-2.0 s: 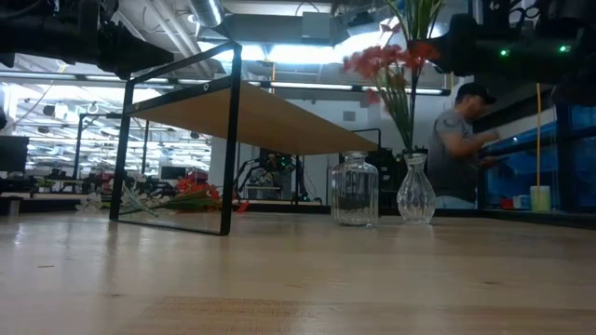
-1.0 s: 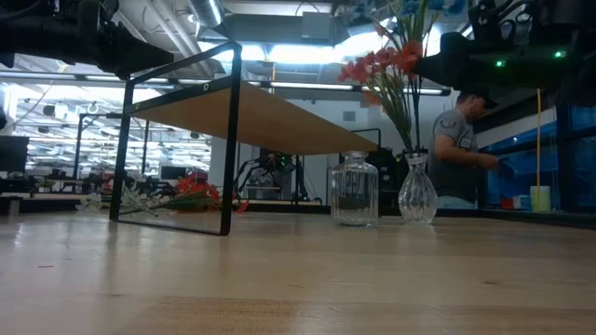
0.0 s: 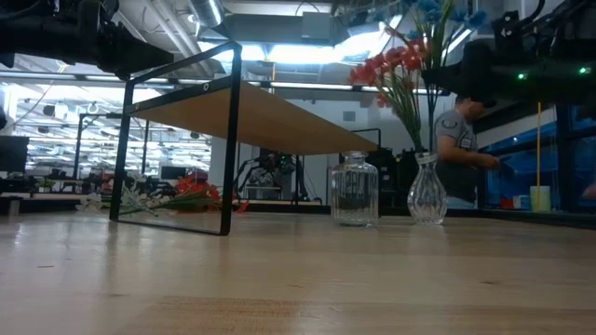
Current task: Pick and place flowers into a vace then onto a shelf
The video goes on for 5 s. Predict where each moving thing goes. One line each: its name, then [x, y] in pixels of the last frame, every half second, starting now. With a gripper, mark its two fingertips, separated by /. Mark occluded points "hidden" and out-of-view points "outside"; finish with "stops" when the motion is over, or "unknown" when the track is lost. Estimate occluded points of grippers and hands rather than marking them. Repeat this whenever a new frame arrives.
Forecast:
bulb-shaped ribbed glass vase: [426, 190] [427, 190] [428, 190] [428, 190] [427, 190] [424, 190] [421, 190] [419, 190] [413, 190] stops
blue flower bunch: [430, 69] [429, 74] [428, 80] [433, 88] [427, 96] [415, 103] [405, 104] [397, 105] [381, 111] [370, 114] [359, 118]
red flower bunch: [402, 102] [403, 102] [403, 102] [403, 104] [399, 109] [392, 114] [387, 117] [380, 120] [368, 128] stops
robot's right gripper: [417, 72]/[417, 72] [413, 84]/[413, 84] [410, 89]/[411, 89] [408, 92]/[412, 93] [406, 102]/[411, 105] [385, 105]/[393, 106] [393, 111]/[402, 112] [400, 115]/[406, 116] [403, 118]/[403, 118] [403, 118]/[403, 118] [395, 113]/[396, 114]

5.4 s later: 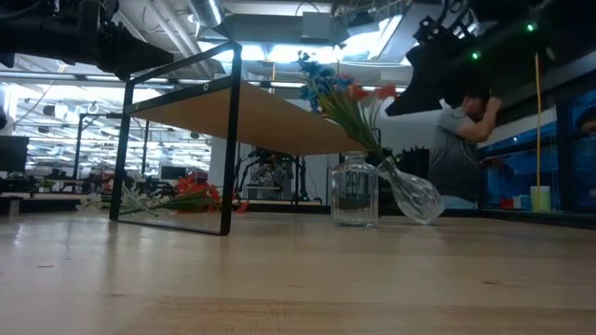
bulb-shaped ribbed glass vase: [413, 193] [420, 194] [424, 195] [425, 195] [425, 195] [425, 195] [425, 195] [419, 194] [405, 187] [411, 179] [416, 174]
red flower bunch: [373, 131] [377, 131] [378, 131] [378, 131] [378, 131] [378, 131] [378, 131] [374, 128] [367, 123] [367, 119] [368, 117]
robot's right gripper: [383, 111]/[383, 111] [396, 104]/[398, 104] [403, 129]/[410, 130] [404, 149]/[411, 147] [399, 165]/[406, 162] [389, 174]/[399, 171] [385, 180]/[395, 176] [388, 179]/[392, 177] [377, 171]/[382, 170] [377, 163]/[382, 160] [392, 157]/[397, 157]

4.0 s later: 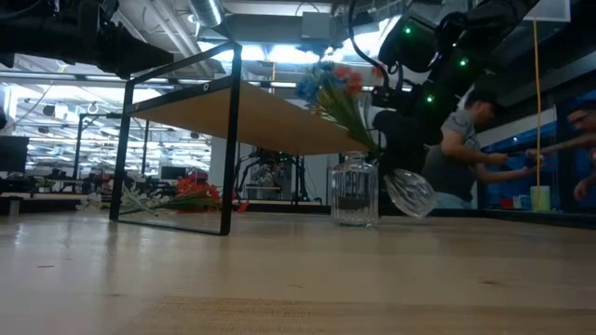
bulb-shaped ribbed glass vase: [405, 187] [411, 179] [416, 174] [413, 179] [412, 175] [414, 182] [411, 187] stops
blue flower bunch: [348, 121] [344, 117] [341, 114] [345, 114] [359, 103] [366, 107] [370, 108] [371, 107] [375, 105] [380, 104] [380, 104]
red flower bunch: [367, 123] [367, 119] [368, 117] [375, 117] [389, 105] [395, 107] [399, 109] [399, 110] stops
robot's right gripper: [377, 171]/[382, 170] [377, 163]/[382, 160] [392, 157]/[397, 157] [388, 158]/[394, 159] [393, 144]/[398, 145] [396, 154]/[401, 154] [395, 165]/[401, 165] [393, 166]/[400, 166] [391, 170]/[402, 170] [389, 170]/[404, 169] [393, 158]/[409, 158]

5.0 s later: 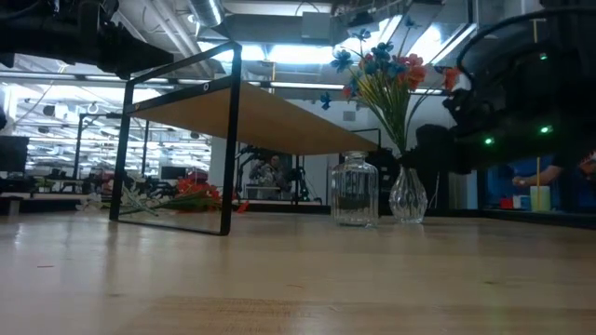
robot's left gripper: [174, 59]/[174, 59] [174, 59]/[174, 59] [174, 59]/[174, 59] [174, 59]/[174, 59] [174, 51]/[174, 51] [171, 52]/[175, 54] [175, 57]/[187, 57] [179, 51]/[198, 53] [174, 33]/[197, 31] [184, 55]/[207, 53] [147, 77]/[175, 79]
robot's right gripper: [393, 158]/[409, 158] [411, 147]/[424, 150] [390, 122]/[394, 124] [389, 71]/[390, 71] [384, 37]/[385, 37] [382, 44]/[383, 44] [382, 45]/[383, 45] [384, 51]/[384, 51] [387, 60]/[388, 60] [390, 63]/[390, 62] [391, 69]/[391, 69]

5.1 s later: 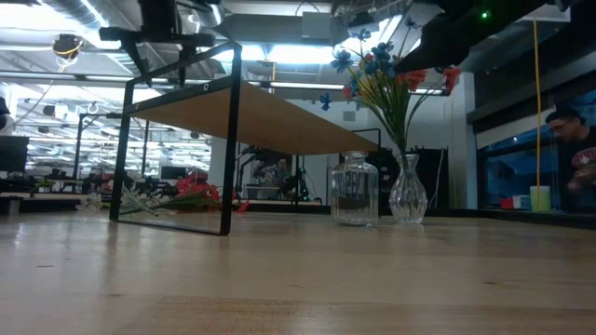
white flower bunch: [126, 199] [126, 199] [126, 199] [126, 199] [126, 199] [126, 199] [124, 199] [123, 199] [121, 200] [128, 185] [143, 142]
robot's left gripper: [147, 80]/[176, 82] [114, 116]/[147, 122] [108, 154]/[142, 158] [119, 183]/[152, 182] [117, 195]/[150, 192] [115, 198]/[148, 195] [107, 207]/[141, 207] [112, 206]/[134, 207] [119, 205]/[130, 205] [132, 189]/[134, 189] [144, 145]/[145, 145]

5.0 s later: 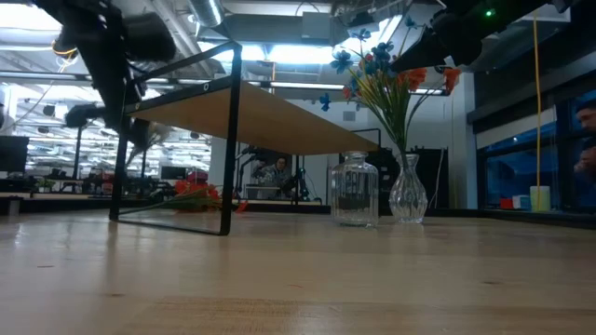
white flower bunch: [143, 142] [182, 84] [207, 39] [212, 15] hidden hidden hidden hidden hidden hidden hidden
robot's left gripper: [144, 145]/[145, 145] [181, 87]/[182, 86] [212, 45]/[213, 45] outside outside outside outside outside outside outside outside
robot's right gripper: [387, 68]/[388, 68] [386, 66]/[386, 66] [379, 51]/[379, 51] [370, 11]/[370, 11] outside outside outside outside outside outside outside

